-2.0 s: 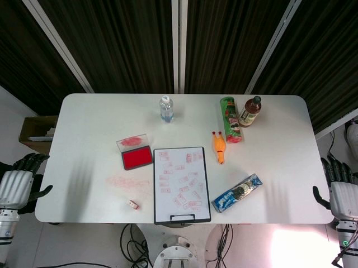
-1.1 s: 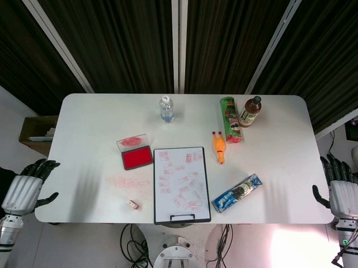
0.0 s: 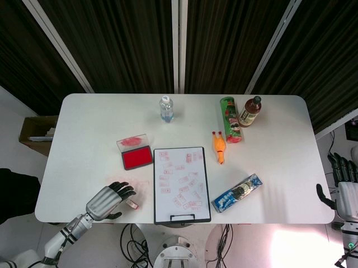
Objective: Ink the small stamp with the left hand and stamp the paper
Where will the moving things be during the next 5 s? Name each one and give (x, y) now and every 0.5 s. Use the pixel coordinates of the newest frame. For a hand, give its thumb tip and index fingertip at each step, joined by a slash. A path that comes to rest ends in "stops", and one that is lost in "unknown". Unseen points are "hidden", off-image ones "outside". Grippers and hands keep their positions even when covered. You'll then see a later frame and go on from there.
small white and red stamp: (133, 204) (133, 204) (133, 204) (133, 204) (132, 204) (132, 203) (131, 197) (134, 182) (137, 160) (139, 154) (137, 154)
left robot hand: (121, 213)/(135, 193) (128, 210)/(138, 197) (128, 209)/(135, 200) (129, 209)/(134, 201) (130, 208)/(135, 201) (130, 207)/(134, 201) (131, 200)/(133, 195) (133, 185)/(134, 179) (136, 162)/(137, 156) (139, 157)/(138, 151) (137, 156)/(136, 150)

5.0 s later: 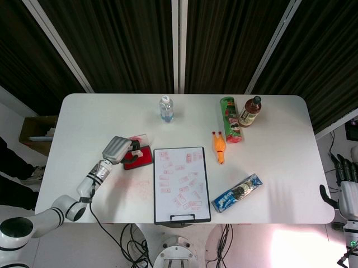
small white and red stamp: (137, 154) (137, 154) (140, 155) (158, 157) (178, 160) (176, 158) (176, 158) (175, 158) (167, 157) (131, 171) (119, 180)
left robot hand: (137, 156)/(136, 150) (137, 157)/(136, 150) (141, 158)/(140, 151) (158, 159)/(158, 153) (179, 162)/(179, 156) (177, 160)/(177, 154) (177, 161)/(177, 155) (176, 161)/(176, 155) (167, 159)/(168, 154) (131, 174)/(131, 168) (118, 183)/(119, 177)
right robot hand: (322, 185)/(331, 155) (321, 185)/(331, 155) (321, 185)/(331, 156) (322, 186)/(332, 157) (328, 187)/(341, 158) (330, 186)/(343, 157) (330, 187)/(343, 158) (331, 187)/(344, 159) (330, 186)/(343, 158) (325, 187)/(336, 159) (325, 188)/(335, 159)

